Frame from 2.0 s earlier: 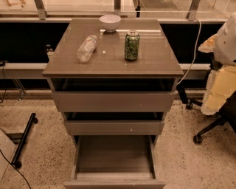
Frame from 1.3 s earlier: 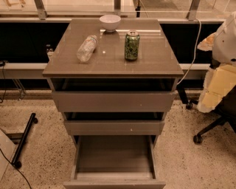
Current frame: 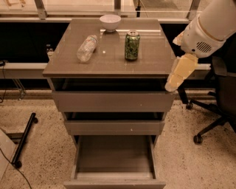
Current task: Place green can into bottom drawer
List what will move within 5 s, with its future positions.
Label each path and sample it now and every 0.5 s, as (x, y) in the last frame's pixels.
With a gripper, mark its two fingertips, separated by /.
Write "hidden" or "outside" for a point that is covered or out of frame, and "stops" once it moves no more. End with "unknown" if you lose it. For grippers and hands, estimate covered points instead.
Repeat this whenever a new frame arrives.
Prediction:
green can: (132, 46) (132, 46) (132, 46) (132, 46) (132, 46) (131, 46) (130, 45) (129, 45) (129, 45) (124, 45) (122, 45)
robot gripper: (169, 88)/(174, 41) (167, 84)/(172, 41) (160, 82)/(168, 41) (145, 77)/(155, 40) (133, 70)/(144, 38) (127, 65)/(137, 36) (122, 59)/(131, 34) (119, 57)/(128, 34) (117, 55)/(126, 34) (116, 50)/(122, 36) (115, 47)/(120, 37)

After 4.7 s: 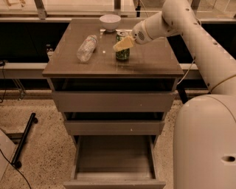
green can: (123, 45) (121, 45) (122, 42) (125, 48) (131, 61) (139, 78) (141, 92) (140, 104) (138, 112) (136, 118) (135, 122)
robot gripper: (115, 49)/(121, 37) (115, 47)/(119, 37) (116, 43)/(120, 33) (120, 52)/(123, 37) (127, 67)/(130, 50) (136, 85)/(138, 67) (137, 99)/(139, 81) (136, 111)/(138, 94) (134, 117)/(136, 102) (132, 122)/(134, 108) (131, 127)/(133, 113)

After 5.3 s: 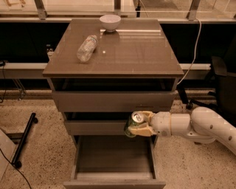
green can: (134, 125) (131, 133) (129, 140) (130, 146) (131, 148) (129, 150) (127, 151) (127, 155) (128, 157) (130, 159) (131, 161)
robot gripper: (129, 130)/(132, 116) (127, 137)/(130, 124) (125, 145)/(128, 133) (126, 150)/(130, 138) (127, 152)/(130, 141) (125, 154)/(129, 143) (124, 155)/(127, 144) (123, 157)/(127, 147) (124, 159)/(129, 150) (125, 161)/(130, 153) (126, 162)/(133, 154)

